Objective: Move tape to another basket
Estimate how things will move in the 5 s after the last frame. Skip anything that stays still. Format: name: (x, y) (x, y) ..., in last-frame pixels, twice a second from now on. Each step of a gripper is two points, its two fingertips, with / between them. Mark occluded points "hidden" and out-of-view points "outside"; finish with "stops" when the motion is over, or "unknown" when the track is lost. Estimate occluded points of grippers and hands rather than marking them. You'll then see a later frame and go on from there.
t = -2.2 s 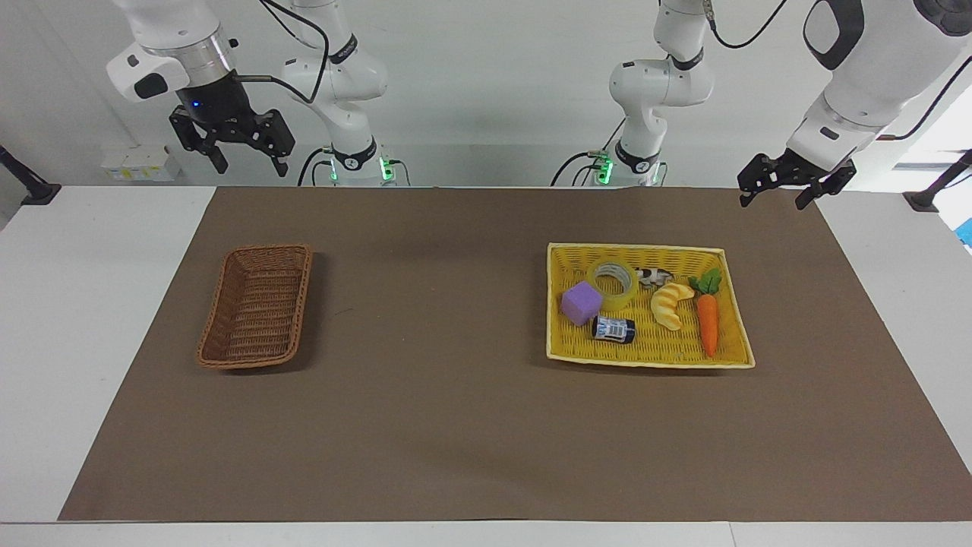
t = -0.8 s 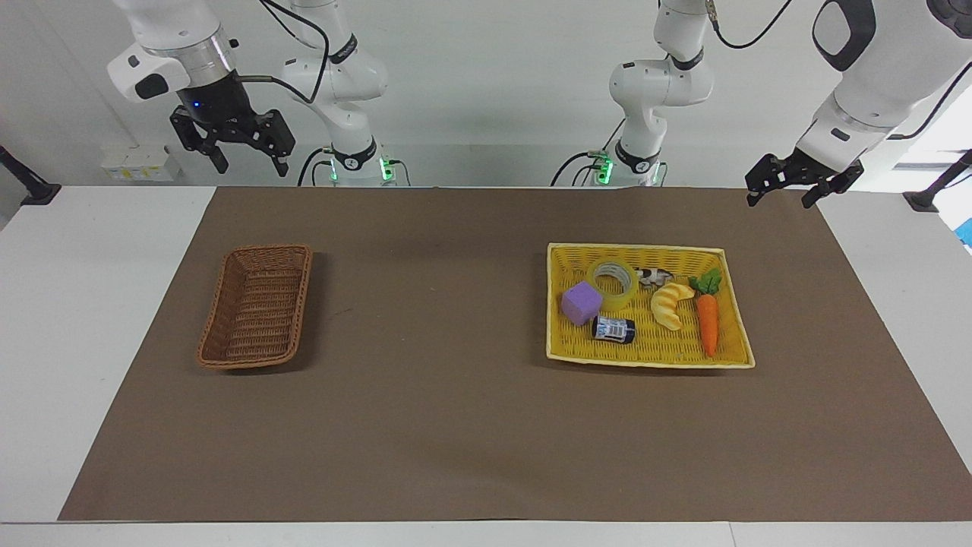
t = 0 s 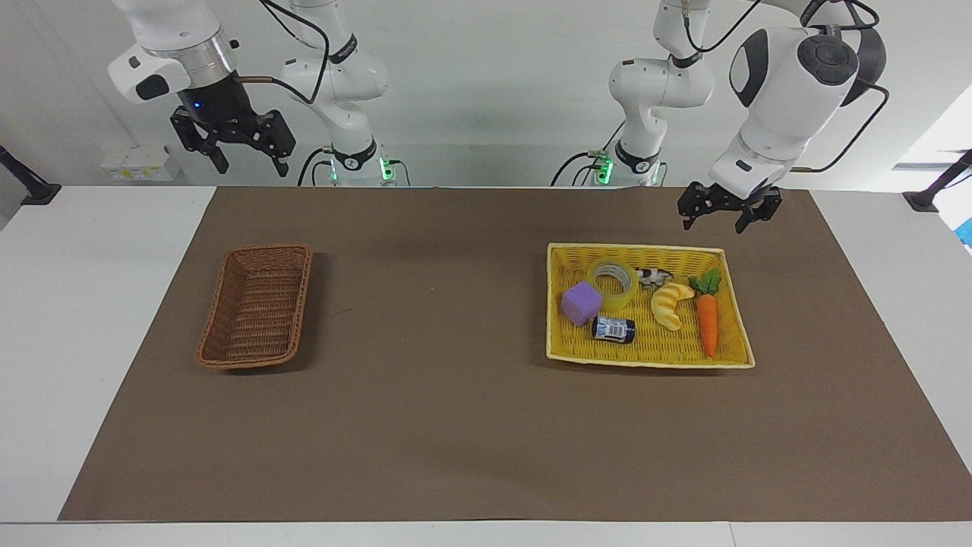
yellow tape roll: (612, 281) (612, 281) (612, 281) (612, 281) (612, 281) (607, 281) (606, 280) (604, 274) (617, 268) (597, 234) (517, 196)
robot's left gripper: (689, 227)/(737, 230) (677, 232)/(724, 234) (635, 256)/(676, 257) (610, 279)/(646, 274) (607, 281)/(620, 279) (597, 281)/(620, 275) (598, 281)/(624, 273) (611, 275)/(619, 272) (636, 263)/(645, 260) (616, 226)/(626, 225) (519, 199)/(528, 199)
robot's right gripper: (227, 170)/(283, 172) (227, 170)/(283, 173) (227, 169)/(283, 172) (227, 169)/(283, 172) (228, 169)/(283, 171) (228, 167)/(284, 170) (233, 164)/(288, 167) (235, 159)/(290, 162) (236, 159)/(291, 162) (292, 189)/(343, 178) (365, 203)/(409, 186)

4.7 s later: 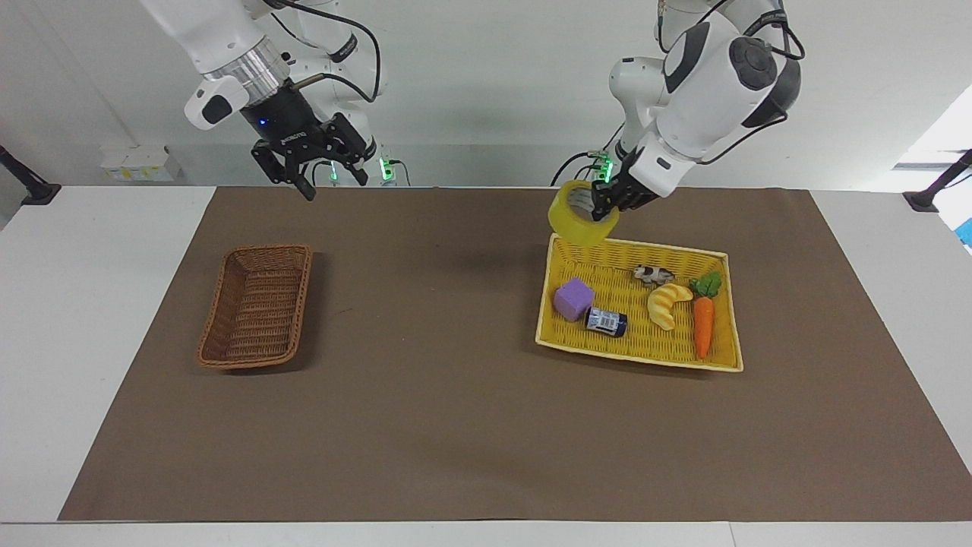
yellow tape roll: (583, 213) (477, 185) (451, 188) (434, 189) (427, 184) (422, 178) (383, 180) (325, 211) (284, 259) (266, 292) (264, 302)
robot's left gripper: (578, 213)/(588, 213) (494, 194)/(503, 195) (456, 195)/(465, 197) (442, 198)/(451, 200) (432, 187)/(451, 192) (438, 167)/(466, 172) (443, 164)/(464, 165) (477, 191)/(506, 189) (555, 226)/(592, 228) (616, 247)/(659, 247) (629, 244)/(675, 243)
robot's right gripper: (322, 198)/(370, 183) (380, 207)/(422, 188) (400, 198)/(436, 172) (403, 192)/(434, 169) (413, 190)/(427, 181) (414, 188)/(415, 187) (380, 194)/(382, 193) (309, 220)/(310, 219) (263, 277)/(264, 276) (259, 297)/(261, 297) (259, 306)/(262, 306)

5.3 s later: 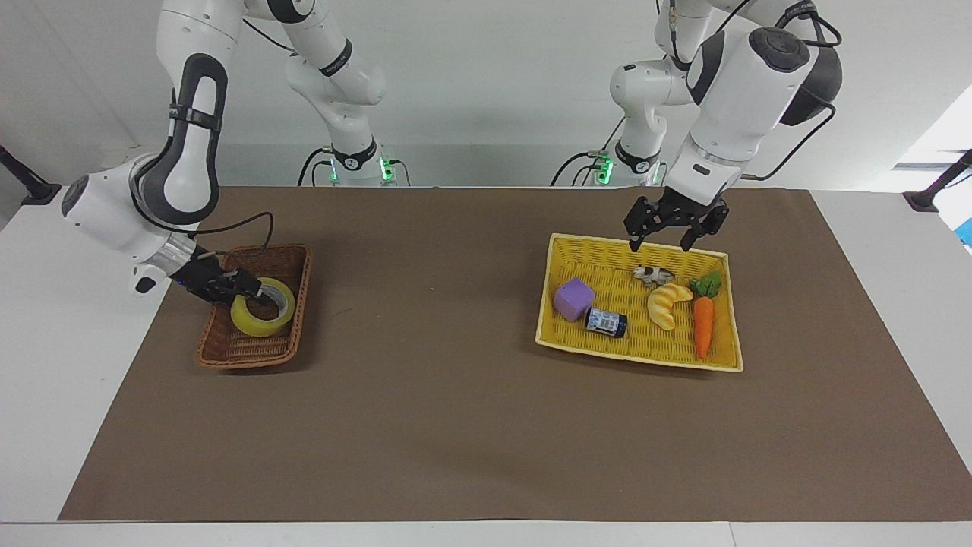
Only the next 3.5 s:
robot's left gripper: (633, 248)/(680, 248) (672, 246)/(721, 247) (731, 203)/(782, 208) (735, 200)/(786, 204) (742, 197)/(795, 198) stops
robot's right gripper: (248, 307)/(267, 304) (214, 311)/(250, 303) (217, 294)/(266, 294) (238, 225)/(288, 231) (216, 170)/(268, 178) (219, 160)/(272, 167) stops

